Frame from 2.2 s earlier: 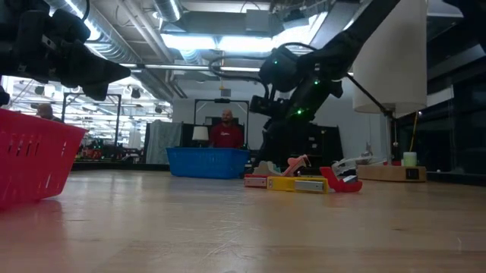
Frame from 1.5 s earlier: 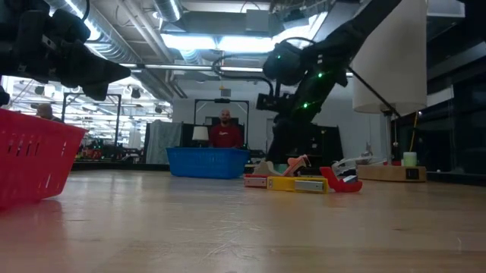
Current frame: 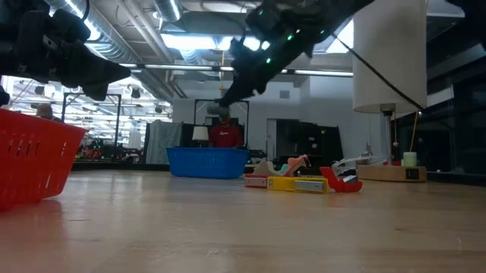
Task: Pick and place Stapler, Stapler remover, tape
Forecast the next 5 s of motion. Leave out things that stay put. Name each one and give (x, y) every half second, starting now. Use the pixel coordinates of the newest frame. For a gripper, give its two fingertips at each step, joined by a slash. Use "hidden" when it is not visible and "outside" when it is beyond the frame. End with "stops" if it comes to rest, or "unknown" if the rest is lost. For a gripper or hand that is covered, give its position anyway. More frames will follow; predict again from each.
small teal stapler: (286, 169) (286, 169) (286, 169) (286, 169) (286, 169) (286, 169) (286, 169) (286, 169) (286, 169) (284, 164) (261, 128)
robot's right gripper: (221, 106)/(221, 106) (216, 147)/(216, 147) (222, 153)/(222, 153) (227, 153)/(227, 152) (235, 123)/(235, 124) (267, 117)/(266, 119) (293, 145)/(292, 144) (287, 168)/(287, 165) (285, 167)/(285, 167) (287, 160)/(287, 160) (264, 121)/(264, 121)

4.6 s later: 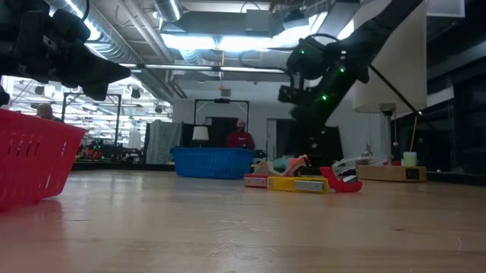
small teal stapler: (283, 162) (256, 120) hidden hidden hidden hidden hidden hidden hidden hidden hidden
robot's right gripper: (284, 154)/(284, 154) (260, 112)/(260, 112) (222, 97)/(222, 97) (212, 127)/(212, 127) (213, 148)/(213, 148) (210, 133)/(213, 135) (220, 114)/(224, 118) (247, 125)/(251, 130) (269, 140)/(273, 146) (282, 155)/(274, 155) (269, 160)/(266, 162)

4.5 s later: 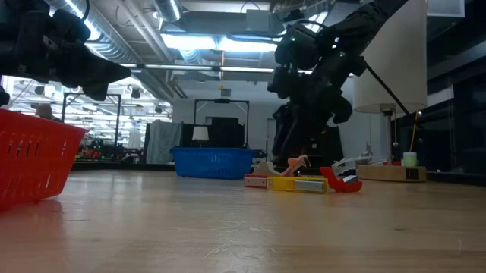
beige tape dispenser: (267, 171) (267, 168) (266, 165) (265, 162) (240, 121) (221, 107) (218, 130) (217, 133) hidden hidden hidden
robot's right gripper: (282, 155)/(274, 155) (269, 160)/(266, 162) (268, 174)/(268, 175) (265, 154)/(265, 155) (237, 89)/(237, 89) (225, 102)/(225, 102) (222, 124)/(222, 124) (221, 128)/(221, 128) (220, 130)/(221, 130) (216, 118)/(220, 121) (207, 112)/(213, 118)

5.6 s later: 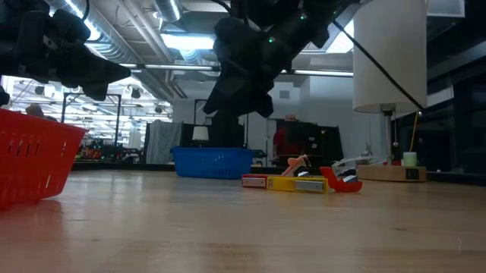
pink tape dispenser: (295, 167) (295, 167) (295, 167) (295, 167) (295, 167) (295, 167) (295, 167) (295, 167) (292, 167) (286, 166) (280, 166)
robot's right gripper: (205, 113)/(213, 123) (220, 109)/(229, 126) (220, 113)/(230, 126) (219, 113)/(229, 126) (221, 111)/(230, 125) (302, 156)/(308, 155) (310, 148)/(316, 148) (298, 147)/(308, 151) (301, 170)/(311, 171) (295, 169)/(304, 169) (301, 168)/(302, 168)

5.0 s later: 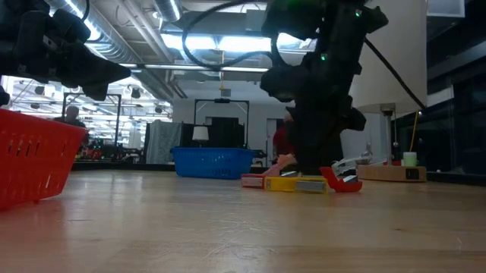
pink tape dispenser: (280, 166) (263, 118) (246, 70) (225, 67) (207, 149) hidden hidden hidden hidden hidden hidden
robot's right gripper: (301, 168)/(302, 168) (290, 105)/(290, 105) (250, 57)/(250, 57) (229, 59)/(229, 59) (215, 100)/(215, 100) (203, 90)/(205, 91) (175, 39)/(174, 49) (198, 56)/(195, 69) (231, 81)/(225, 92) (238, 141)/(234, 146) (159, 58)/(161, 66)

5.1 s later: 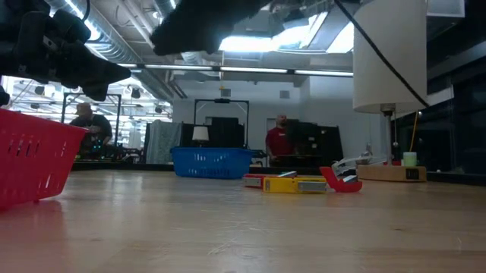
red plastic basket: (32, 159) (32, 159) (32, 159) (32, 159) (32, 159) (32, 159) (32, 159) (55, 160) (101, 161) (112, 161) (112, 161)
robot's left gripper: (128, 74)/(128, 74) (128, 74)/(128, 74) (116, 30)/(115, 28) (72, 55)/(72, 55) outside outside outside (87, 177)/(86, 177) (177, 160)/(176, 160) (178, 89)/(178, 89) (118, 127)/(118, 127)
robot's right gripper: (153, 45)/(157, 56) (140, 13)/(152, 36) outside/(152, 11) outside/(151, 16) (186, 20)/(197, 49) (240, 25)/(246, 48) (248, 32)/(252, 51) (253, 38)/(256, 55) (256, 40)/(259, 56) stops

